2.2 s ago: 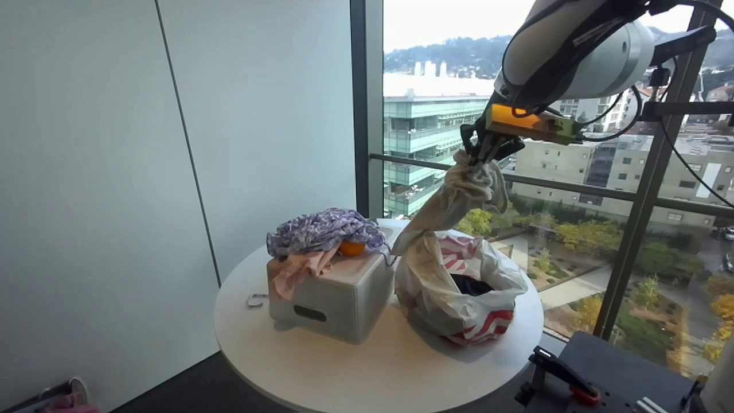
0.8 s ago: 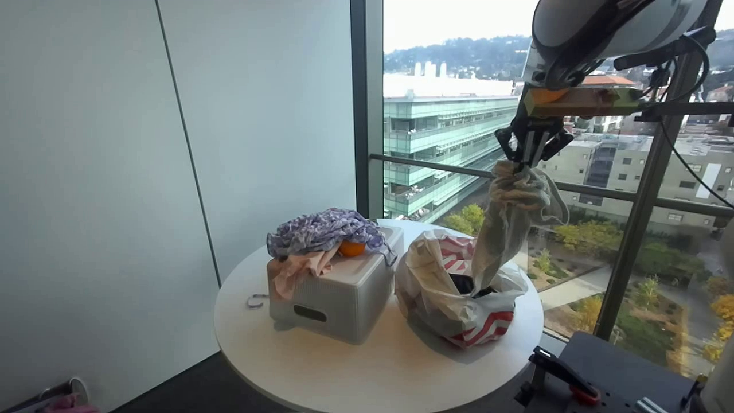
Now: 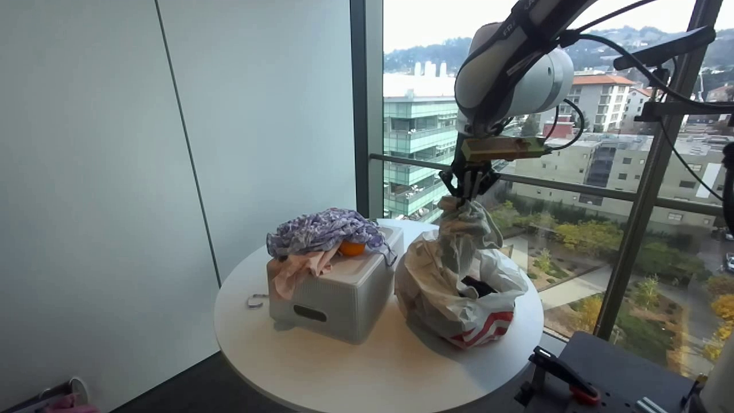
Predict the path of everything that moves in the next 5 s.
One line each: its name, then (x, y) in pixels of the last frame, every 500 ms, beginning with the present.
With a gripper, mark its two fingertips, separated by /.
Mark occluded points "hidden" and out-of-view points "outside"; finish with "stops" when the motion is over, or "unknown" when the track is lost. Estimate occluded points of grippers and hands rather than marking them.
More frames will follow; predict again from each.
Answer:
beige cloth: (463, 237) (460, 255) (459, 264) (457, 274) stops
gripper: (465, 209)/(461, 209) (465, 236)/(461, 237) (456, 252)/(453, 252) (446, 270)/(443, 270) (440, 278)/(435, 278) (469, 267)/(445, 269) (469, 229)/(433, 232) (424, 184)/(389, 188) (389, 179)/(355, 184) (365, 207)/(333, 213) (363, 220)/(332, 227)

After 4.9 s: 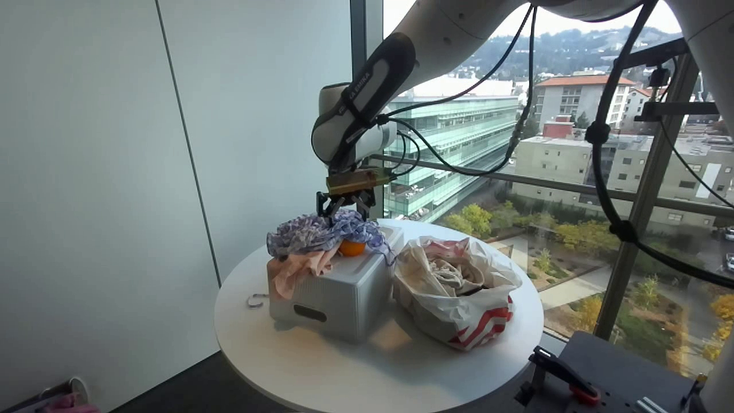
purple patterned garment: (325, 233) (325, 234) (326, 227) (327, 217) (339, 192) (362, 176) (375, 203) (403, 256) (395, 311) (385, 333) (383, 339)
gripper: (363, 219)/(332, 226) (359, 226)/(336, 232) (348, 227)/(342, 229) (342, 195)/(337, 195) (350, 143)/(345, 143) (371, 109)/(365, 109) (391, 128)/(384, 128) (412, 186)/(406, 187) (403, 257)/(398, 260) (384, 291)/(380, 294) (382, 319)/(377, 322)

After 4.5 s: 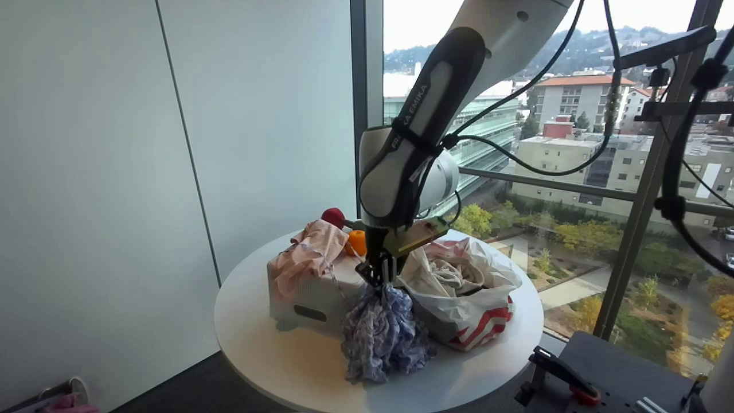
purple patterned garment: (384, 335) (383, 340) (383, 344) (382, 349) (382, 357) (382, 358) (383, 360) (381, 360) (383, 360) (386, 346) (390, 330)
gripper: (385, 293)/(380, 296) (382, 320)/(377, 323) (385, 318)/(373, 326) (394, 322)/(367, 342) (397, 321)/(372, 348) (392, 329)/(367, 356) (389, 341)/(365, 366) (380, 349)/(370, 360) (382, 354)/(378, 359) (403, 331)/(402, 332) (389, 297)/(387, 299)

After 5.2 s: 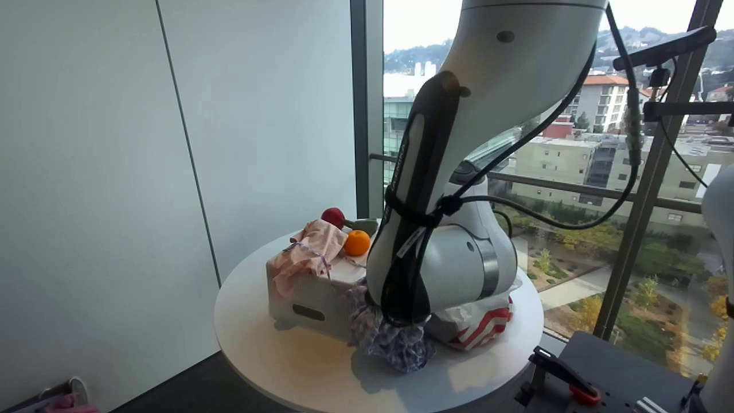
purple patterned garment: (391, 324) (408, 310) (432, 283) (466, 252) (500, 220) (497, 189) (470, 176) (444, 201) (430, 237) (438, 258) (447, 269)
gripper: (390, 296)/(388, 297) (413, 284)/(411, 285) (437, 241)/(435, 241) (470, 201)/(468, 201) (515, 170)/(513, 170) (517, 134)/(515, 134) (483, 123)/(481, 123) (456, 155)/(454, 155) (430, 204)/(429, 204) (458, 257)/(456, 257) (468, 291)/(466, 291)

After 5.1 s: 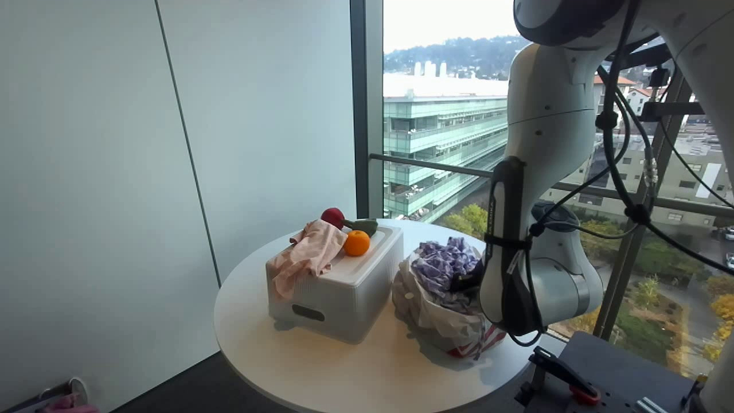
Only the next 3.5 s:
purple patterned garment: (448, 272) (452, 273) (452, 274) (451, 276) (450, 281) (451, 291) (457, 297) (456, 297)
gripper: (469, 296)/(467, 296) (475, 308)/(472, 307) (488, 309)/(463, 307) (497, 310)/(460, 308) (490, 303)/(451, 301) (462, 295)/(422, 293) (499, 317)/(450, 313) (550, 298)/(488, 291)

